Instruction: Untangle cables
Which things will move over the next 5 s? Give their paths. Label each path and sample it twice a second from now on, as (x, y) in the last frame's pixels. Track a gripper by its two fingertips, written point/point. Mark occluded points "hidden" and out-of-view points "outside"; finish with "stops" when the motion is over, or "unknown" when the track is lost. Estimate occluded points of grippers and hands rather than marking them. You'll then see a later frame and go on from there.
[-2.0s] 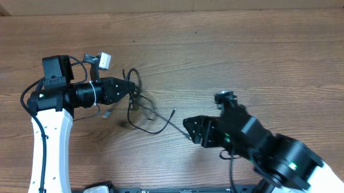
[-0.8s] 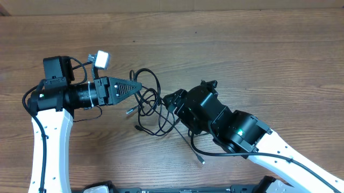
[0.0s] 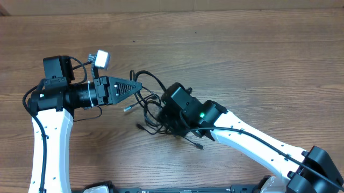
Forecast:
black cable with blue-grey USB plug: (152, 105) (153, 107) (159, 117) (161, 117) (162, 116) (163, 116) (163, 115) (163, 115) (164, 114) (169, 112) (163, 73)
black cable with silver plugs: (153, 102) (160, 105) (183, 114) (188, 114) (193, 115) (196, 114) (198, 113) (199, 113) (199, 113) (198, 113) (190, 114)
thin black cable with black plugs: (161, 116) (168, 116) (192, 119) (198, 121) (203, 124) (205, 123) (206, 121) (207, 121) (207, 121) (207, 121) (199, 120)
robot's left gripper: (140, 85)/(140, 85) (129, 90)/(129, 90) (110, 108)/(113, 106) (95, 123)/(116, 105) (95, 124)/(113, 104) (85, 136)/(100, 111) (84, 139)/(97, 113) stops
robot's right gripper: (160, 119)/(166, 124) (192, 127)/(192, 127) (228, 117)/(230, 119) (223, 109)/(233, 119) (182, 113)/(203, 116) (145, 132)/(166, 121) (146, 134)/(155, 130) (149, 120)/(157, 116) (128, 142)/(147, 126) (143, 128)/(143, 128) (139, 85)/(139, 85)

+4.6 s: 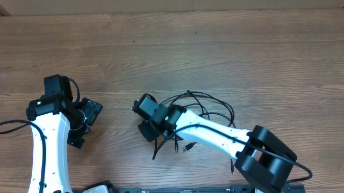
black cable with blue-grey USB plug: (169, 112) (161, 63) (173, 27) (270, 41) (332, 60) (327, 67) (319, 48) stops
black cable with silver plugs: (198, 113) (188, 114) (181, 115) stops
thin black cable with black plugs: (207, 121) (196, 120) (188, 120) stops
robot's right gripper: (148, 128)/(148, 128) (137, 64)/(137, 64) outside outside outside outside outside (259, 56)/(276, 74) (189, 77)/(209, 91) (179, 85)/(193, 99) (179, 84)/(188, 98)

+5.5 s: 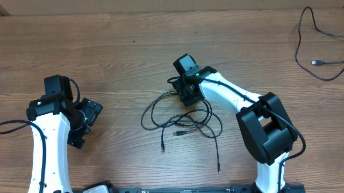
black cable with silver plugs: (181, 115) (182, 116) (190, 114) (193, 112) (184, 97) (172, 78) (171, 70) (195, 62) (221, 54) (241, 46) (230, 57)
thin black cable with black plugs: (188, 120) (190, 121) (197, 121) (200, 121) (184, 113) (164, 103) (160, 114) (161, 116) (170, 115) (204, 105) (206, 107)
robot's right gripper: (178, 89)/(184, 99) (181, 94)/(181, 94) (189, 88)/(189, 88) (186, 88)/(186, 88) (169, 77)/(169, 77) (171, 72)/(171, 72) (171, 66)/(171, 66) (194, 56)/(195, 56) (241, 15)/(241, 15) outside (232, 10)/(232, 10)

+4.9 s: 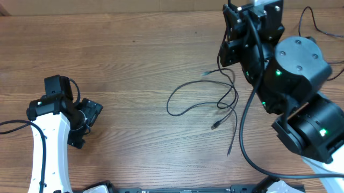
black cable with silver plugs: (226, 56) (247, 62) (253, 70) (253, 70) (252, 70) (245, 74) (220, 90) (218, 98) (224, 107) (201, 123) (178, 139)
thin black cable with black plugs: (206, 106) (205, 110) (205, 125) (206, 124) (209, 123) (186, 118) (130, 99) (101, 102) (92, 114) (91, 119) (90, 123)
robot's left gripper: (84, 139)/(97, 114) (88, 130)/(99, 104) (145, 108)/(163, 99) (179, 133)/(198, 114) (205, 129)/(213, 118) (181, 110)/(181, 110) (126, 76)/(126, 76) (87, 92)/(87, 92) (52, 120)/(52, 120) (70, 116)/(70, 116) (74, 118)/(74, 118)
robot's right gripper: (229, 10)/(229, 10) (279, 24)/(279, 24) (269, 36)/(269, 36) (266, 40)/(266, 40) (266, 40)/(266, 40) (268, 47)/(268, 47) (248, 67)/(248, 67) (281, 72)/(281, 72) (299, 77)/(299, 77) (259, 81)/(259, 81) (216, 116)/(216, 116)

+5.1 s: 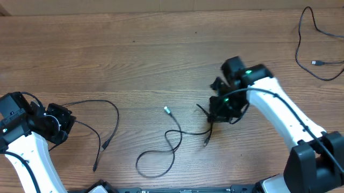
black cable with silver plugs: (173, 142) (167, 148) (166, 149) (162, 150) (160, 150) (159, 150) (160, 149) (164, 145) (175, 136) (181, 133) (205, 128)
thin black cable with black plugs: (90, 124) (90, 124) (90, 124) (90, 124) (91, 124) (95, 125) (103, 127) (107, 129) (109, 132) (111, 134) (118, 135)
robot's left gripper: (74, 118)/(74, 118) (74, 118)/(75, 117) (74, 119)/(75, 116) (74, 119)/(75, 116) (74, 121)/(75, 118) (84, 118)/(85, 117) (102, 113)/(102, 113) (108, 116)/(108, 115) (115, 120)/(115, 120) (120, 120)/(120, 120) (128, 120)/(128, 120)
robot's right gripper: (210, 121)/(210, 121) (175, 125)/(200, 127) (168, 138)/(192, 147) (160, 143)/(182, 156) (170, 151)/(170, 151) (171, 147)/(171, 147) (173, 145)/(173, 145) (173, 145)/(173, 145) (187, 128)/(187, 128) (188, 122)/(188, 122) (210, 115)/(210, 115)

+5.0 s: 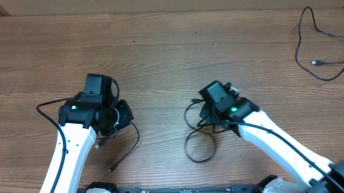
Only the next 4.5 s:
black cable with silver plugs: (207, 128) (227, 120) (247, 112) (259, 95) (258, 73) (242, 52) (245, 54) (249, 54) stops
thin black cable with black plugs: (118, 135) (120, 131) (123, 127) (127, 127) (128, 127) (128, 126) (129, 125) (132, 123) stops
robot's left gripper: (128, 120)/(129, 120) (140, 116)/(140, 116) (154, 119)/(154, 119) (158, 118)/(158, 118) (158, 118)/(159, 118) (160, 115)/(160, 115) (160, 114)/(160, 114) (161, 110)/(162, 110) stops
robot's right gripper: (211, 114)/(211, 114) (241, 101)/(241, 101) (258, 102)/(258, 102) (288, 78)/(288, 78) (254, 40)/(254, 40) (250, 36)/(252, 38) (256, 46)/(272, 63) (293, 61)/(305, 82) (290, 78)/(295, 87) (274, 79)/(274, 79)

